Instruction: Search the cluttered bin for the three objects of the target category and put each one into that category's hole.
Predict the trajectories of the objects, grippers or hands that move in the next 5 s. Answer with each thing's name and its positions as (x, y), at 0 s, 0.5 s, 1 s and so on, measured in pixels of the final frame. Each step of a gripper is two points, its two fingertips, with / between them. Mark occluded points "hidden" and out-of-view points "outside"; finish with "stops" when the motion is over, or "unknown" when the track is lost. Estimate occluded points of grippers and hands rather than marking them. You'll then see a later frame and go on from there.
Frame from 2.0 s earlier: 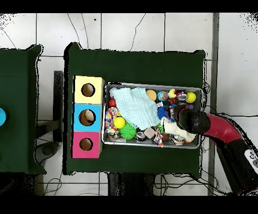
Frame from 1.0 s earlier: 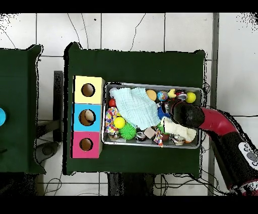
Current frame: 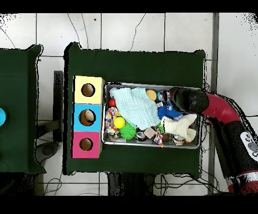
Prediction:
gripper: (164, 91)/(171, 89) (164, 86)/(171, 84) (162, 85)/(169, 83) (162, 84)/(169, 82) (162, 83)/(169, 81) (161, 85)/(168, 83) (158, 87)/(165, 85) (159, 85)/(166, 83) (162, 81)/(169, 78) (164, 79)/(172, 77) (166, 79)/(174, 76)

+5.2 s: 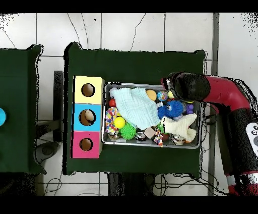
gripper: (167, 79)/(174, 76) (170, 80)/(178, 77) (174, 81)/(182, 78) (174, 82)/(182, 79) (168, 85)/(176, 83) (165, 83)/(172, 81) (162, 79)/(169, 77) (164, 79)/(171, 77) (168, 83)/(175, 80) (174, 88)/(181, 85) (173, 93)/(180, 91)

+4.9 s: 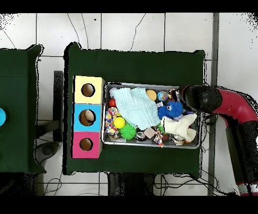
gripper: (173, 92)/(181, 90) (171, 96)/(179, 94) (169, 97)/(176, 95) (166, 97)/(173, 95) (168, 98)/(174, 97) stops

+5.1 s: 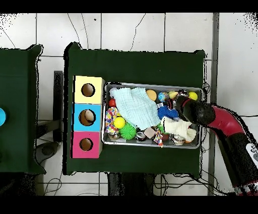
green plastic cup: hidden hidden hidden hidden hidden hidden hidden hidden (1, 143) (3, 147) (5, 152)
gripper: (168, 99)/(175, 98) (168, 99)/(175, 98) (169, 99)/(175, 98) (169, 99)/(175, 98) (169, 99)/(175, 98) (168, 99)/(175, 98) (168, 99)/(175, 97) (174, 101)/(182, 100) (183, 102)/(191, 101) (174, 103)/(181, 101) (167, 104)/(173, 103)

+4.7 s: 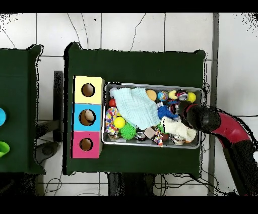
green plastic cup: (4, 149) (5, 154) (6, 157) stops
gripper: (170, 104)/(177, 102) (166, 104)/(173, 103) (166, 103)/(173, 102) (170, 105)/(177, 104) (175, 109)/(181, 108) (175, 108)/(182, 107) (170, 105)/(177, 104) (165, 98)/(172, 97) (166, 97)/(173, 96) stops

